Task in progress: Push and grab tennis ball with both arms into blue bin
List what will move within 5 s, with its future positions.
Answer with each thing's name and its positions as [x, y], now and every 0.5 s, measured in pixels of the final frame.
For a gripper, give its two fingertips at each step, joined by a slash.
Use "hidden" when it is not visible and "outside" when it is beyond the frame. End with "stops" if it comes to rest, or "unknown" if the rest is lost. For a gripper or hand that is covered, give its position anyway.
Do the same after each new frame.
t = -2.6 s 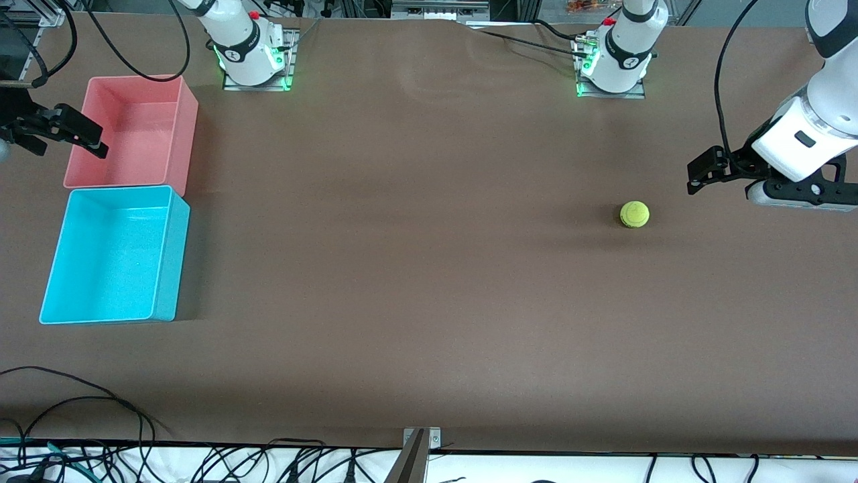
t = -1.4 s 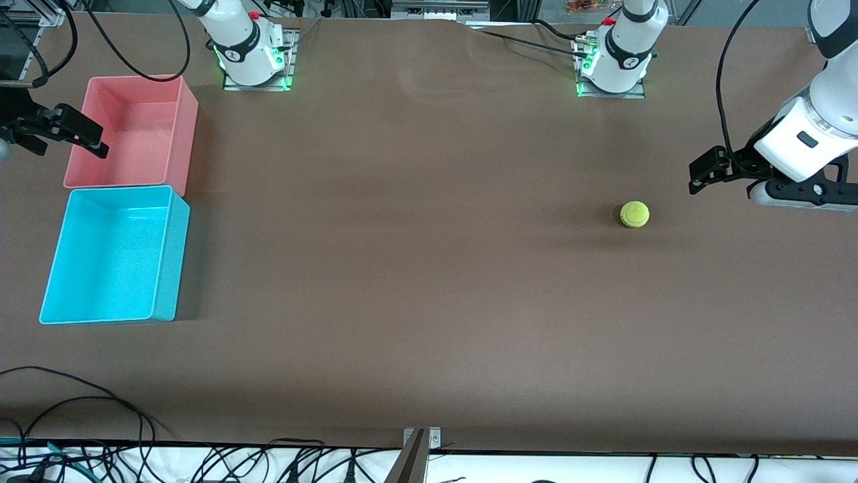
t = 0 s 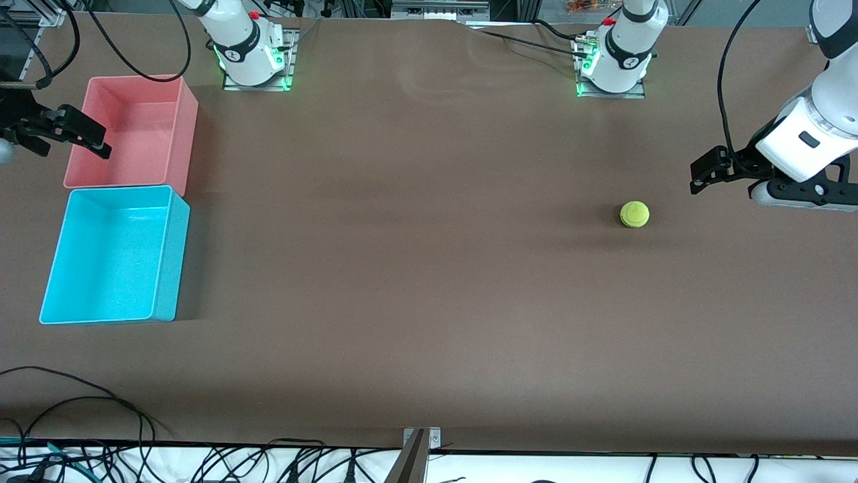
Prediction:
robot's left gripper: [695, 188]/[747, 192] [695, 188]/[747, 192] [697, 188]/[749, 192] [697, 188]/[749, 192] [703, 185]/[743, 188] [715, 182]/[718, 183] [750, 194]/[750, 194] [730, 195]/[731, 195] [715, 198]/[716, 198] [701, 204]/[701, 204] [696, 215]/[696, 215]

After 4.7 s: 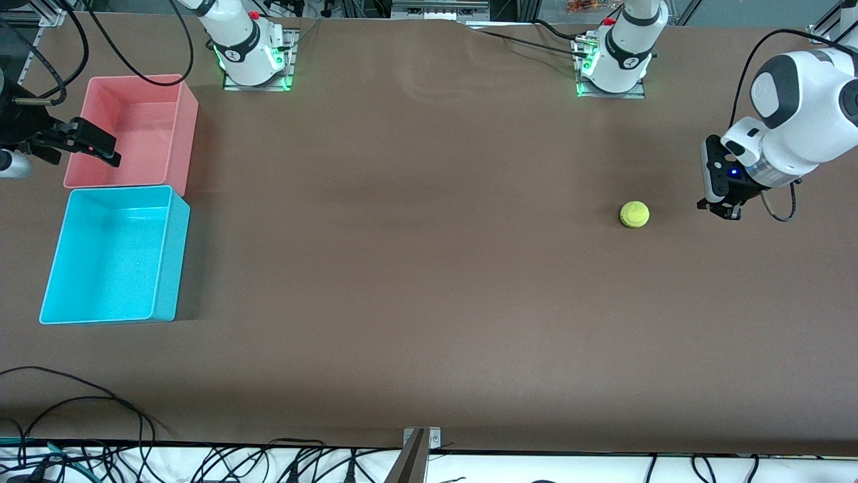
yellow tennis ball: [634, 215] [634, 215] [634, 215] [634, 215] [634, 215] [612, 219] [524, 236] [426, 255] [344, 275] [276, 292] [219, 315]
robot's left gripper: [702, 207]/[702, 208] [691, 217]/[691, 217] [685, 218]/[685, 219] [685, 218]/[685, 218] [688, 216]/[688, 216] [635, 212]/[635, 213] [569, 204]/[569, 204] [615, 212]/[615, 212] [686, 233]/[686, 233] [692, 235]/[695, 236] [674, 231]/[698, 233]
robot's right gripper: [63, 157]/[118, 160] [62, 157]/[117, 160] [62, 157]/[117, 160] [62, 159]/[117, 162] [55, 158]/[110, 161] [49, 156]/[104, 161] [49, 156]/[104, 161] [69, 164]/[123, 168] [133, 217]/[181, 216] [194, 265]/[236, 261] [198, 315]/[239, 306]

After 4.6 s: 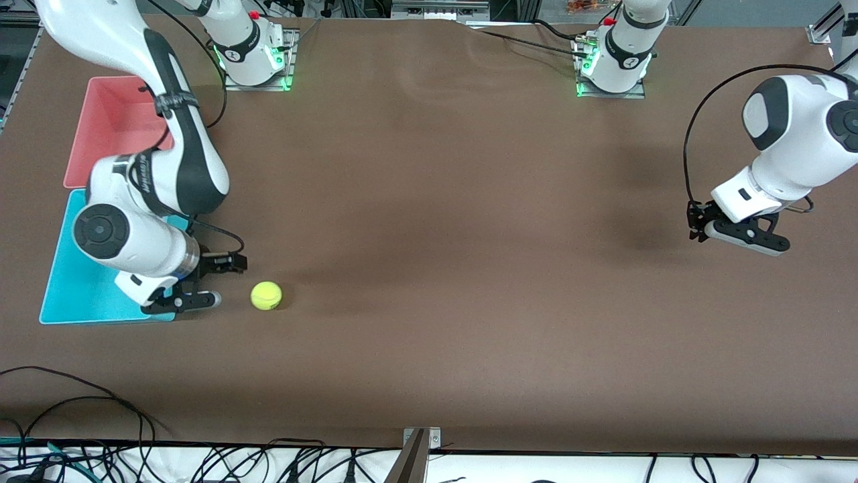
yellow tennis ball: [265, 295] [211, 318] [155, 344] [123, 364] [114, 371] [109, 376] [113, 376] [113, 377] stops
robot's left gripper: [692, 234]/[699, 236] [671, 230]/[700, 231] [679, 226]/[720, 225] [697, 221]/[741, 219] [706, 220]/[752, 218] [695, 223]/[742, 218] [688, 218]/[736, 214] [677, 197]/[729, 194] [693, 194]/[746, 194] [695, 189]/[748, 191] [697, 179]/[751, 185]
robot's right gripper: [198, 274]/[240, 270] [195, 321]/[235, 311] [188, 329]/[227, 318] [174, 333]/[215, 321] [129, 333]/[174, 323] [101, 335]/[148, 327] [101, 351]/[148, 344] [97, 360]/[143, 352] [93, 369]/[140, 360] [95, 374]/[142, 365] [98, 378]/[144, 369]

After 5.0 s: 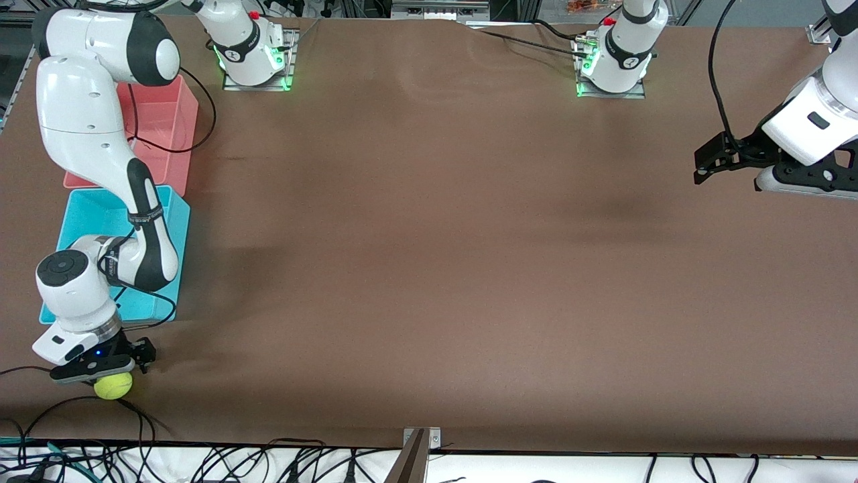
yellow tennis ball: [113, 384] [114, 384] [114, 385] [110, 385] [113, 385] [114, 385] [111, 385] [108, 385] [97, 373] [80, 341] [79, 289]
robot's right gripper: [98, 378]/[144, 369] [96, 380]/[142, 370] [96, 383]/[142, 373] [86, 382]/[131, 373] [94, 384]/[135, 375] [97, 387]/[136, 378] [108, 391]/[140, 383] [103, 393]/[136, 385] [79, 380]/[114, 371] [67, 342]/[102, 335] [65, 287]/[99, 282]

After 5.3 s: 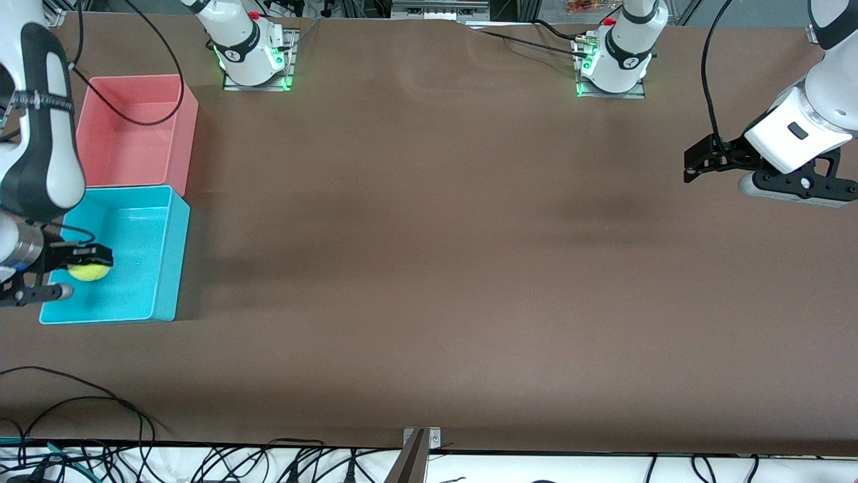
yellow tennis ball: [88, 266] [114, 224] [131, 217] [142, 218] stops
robot's right gripper: [78, 264]/[111, 260] [105, 220]/[133, 218] [123, 213]/[149, 213] [124, 217]/[157, 216] [94, 219]/[133, 218] [51, 230]/[99, 226] [16, 228]/[69, 227] [25, 189]/[82, 187] [29, 171]/[85, 169] [52, 169]/[107, 166] [52, 165]/[107, 162]

